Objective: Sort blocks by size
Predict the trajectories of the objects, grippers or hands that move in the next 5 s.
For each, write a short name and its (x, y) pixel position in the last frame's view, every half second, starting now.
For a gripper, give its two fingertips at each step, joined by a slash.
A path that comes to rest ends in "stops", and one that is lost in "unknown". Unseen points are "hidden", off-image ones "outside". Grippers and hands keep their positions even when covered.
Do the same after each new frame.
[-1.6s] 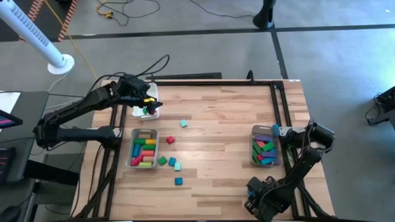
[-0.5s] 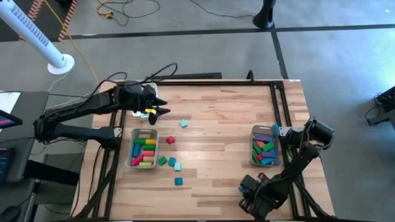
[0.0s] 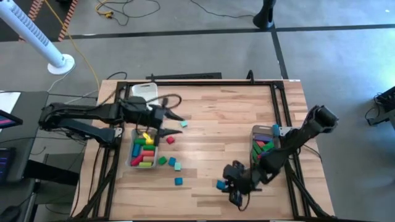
blue cube: (221, 185) (216, 176) (211, 166) (208, 160) (206, 155) (205, 155) (204, 155) hidden hidden hidden hidden
robot's left gripper: (185, 121)/(183, 131) (203, 144)/(199, 154) (207, 150)/(202, 161) (209, 154)/(204, 164) (211, 154)/(207, 162) (210, 155)/(208, 160) (208, 156)/(206, 160) (190, 127)/(190, 131) (166, 98)/(167, 102) (146, 99)/(148, 101) (145, 104)/(147, 106)
robot's right gripper: (222, 191)/(223, 185) (218, 181)/(217, 175) (213, 172)/(212, 167) (209, 165)/(208, 161) (206, 160)/(206, 156) (206, 160)/(206, 156) (207, 161)/(207, 156) (218, 172)/(218, 165) (227, 183)/(227, 174) (229, 184)/(231, 175) (227, 178)/(230, 169)

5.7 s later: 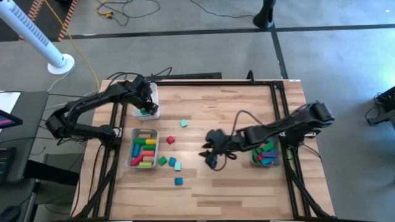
mint green cube: (183, 123) (183, 123) (183, 123) (183, 123) (183, 123) (183, 123) hidden hidden (181, 114) stops
robot's left gripper: (148, 106)/(153, 109) (153, 106)/(157, 110) (155, 114)/(158, 118) (156, 117)/(159, 121) (156, 117)/(159, 121) (157, 122)/(159, 126) (157, 122)/(159, 126) (157, 122)/(159, 126) (157, 122)/(159, 126) (157, 122)/(159, 127) (158, 127)/(160, 133)
robot's right gripper: (199, 154)/(203, 147) (186, 149)/(190, 143) (183, 143)/(188, 137) (183, 130)/(190, 124) (183, 125)/(190, 119) (180, 129)/(188, 123) (182, 124)/(189, 119) (183, 124)/(190, 119) (185, 122)/(190, 119) (187, 124)/(190, 122) (179, 130)/(185, 124)

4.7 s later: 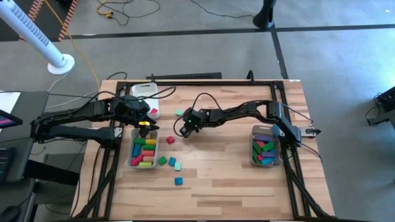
robot's left gripper: (157, 123)/(159, 128) (162, 133)/(164, 138) (178, 123)/(179, 130) (178, 113)/(177, 120) (179, 115)/(178, 121) (178, 112)/(178, 118) (180, 111)/(180, 117) (180, 112)/(179, 118) stops
robot's right gripper: (185, 127)/(188, 124) (184, 136)/(189, 129) (203, 156)/(208, 147) (230, 175)/(236, 166) (238, 184)/(246, 175) (239, 185)/(247, 177) (237, 186)/(245, 178) stops

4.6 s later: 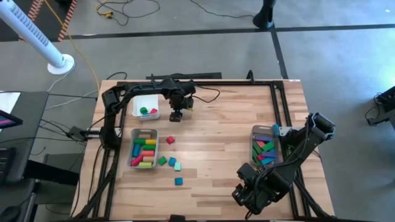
robot's left gripper: (180, 109)/(179, 117) (180, 113)/(179, 120) (180, 116)/(180, 119) (173, 104)/(173, 108) (151, 93)/(154, 96) (141, 104)/(144, 107) (141, 104)/(146, 109) (152, 114)/(157, 119) (163, 128)/(168, 135) (168, 137)/(172, 143) (167, 137)/(172, 144)

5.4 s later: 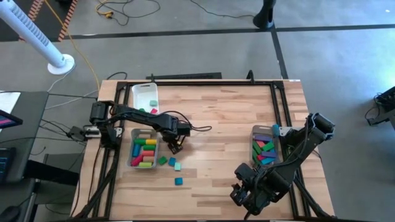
robot's left gripper: (169, 139)/(173, 146) (169, 142)/(170, 146) (162, 112)/(164, 117) (146, 94)/(149, 98) (146, 94)/(150, 98) (153, 97)/(158, 103) (160, 116)/(162, 125) (164, 135)/(164, 145) (166, 138)/(166, 148) stops
robot's right gripper: (232, 185)/(239, 177) (232, 185)/(239, 176) (232, 184)/(239, 176) (231, 182)/(239, 174) (214, 178)/(220, 169) (199, 182)/(200, 171) (188, 191)/(187, 179) (182, 185)/(182, 174) (176, 190)/(176, 180) stops

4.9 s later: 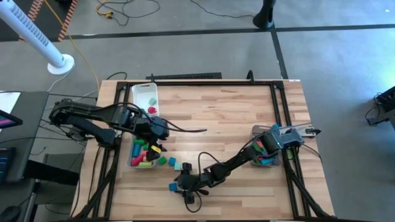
blue cube: (173, 187) (173, 187) (172, 183) (177, 169) (191, 139) (195, 126) (192, 123) (190, 120) (181, 110) (173, 102) hidden
robot's left gripper: (166, 141)/(166, 150) (167, 141)/(167, 150) (167, 141)/(167, 150) (171, 140)/(171, 150) (187, 129)/(189, 135) (193, 121)/(195, 122) (200, 126)/(201, 127) (199, 123)/(200, 124) (195, 119)/(196, 120) (170, 98)/(172, 99) (146, 95)/(149, 96)
robot's right gripper: (175, 190)/(175, 178) (173, 189)/(174, 177) (173, 185)/(173, 179) (176, 177)/(177, 170) (191, 140)/(193, 133) (195, 130)/(198, 122) (192, 125)/(195, 118) (193, 125)/(196, 118) (195, 127)/(200, 116) (207, 132)/(214, 122) (217, 144)/(223, 133)

